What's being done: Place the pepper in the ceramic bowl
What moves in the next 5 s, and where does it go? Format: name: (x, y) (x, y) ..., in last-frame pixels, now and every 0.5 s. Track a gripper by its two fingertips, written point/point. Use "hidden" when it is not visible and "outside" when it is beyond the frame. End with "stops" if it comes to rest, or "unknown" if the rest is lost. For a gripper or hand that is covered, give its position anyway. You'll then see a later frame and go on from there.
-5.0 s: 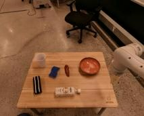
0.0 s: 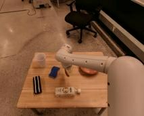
robot's right gripper: (69, 74)/(63, 65) (67, 74)/(62, 65) (67, 74)/(61, 65) (66, 74)/(61, 65) (66, 74)/(61, 66) (66, 74)/(61, 66) (66, 74)/(61, 66) (66, 74)/(61, 67) (66, 73)/(63, 68) (67, 72)/(64, 67) (70, 71)/(66, 65)

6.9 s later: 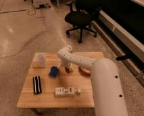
robot's right gripper: (70, 70)/(58, 69) (72, 67)/(60, 65) (69, 65)/(64, 65) (68, 64)/(66, 64) (70, 64)/(60, 63) (71, 65)/(59, 64) (71, 67)/(59, 67) (68, 65)/(64, 65) (70, 61)/(67, 61) (75, 60)/(69, 60) (75, 61)/(65, 60)

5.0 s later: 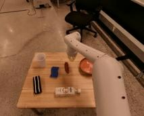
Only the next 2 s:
robot's right gripper: (75, 61)/(65, 60) (76, 60)/(66, 59) (71, 61)/(61, 60) (71, 64)/(61, 64) (71, 66)/(61, 66)

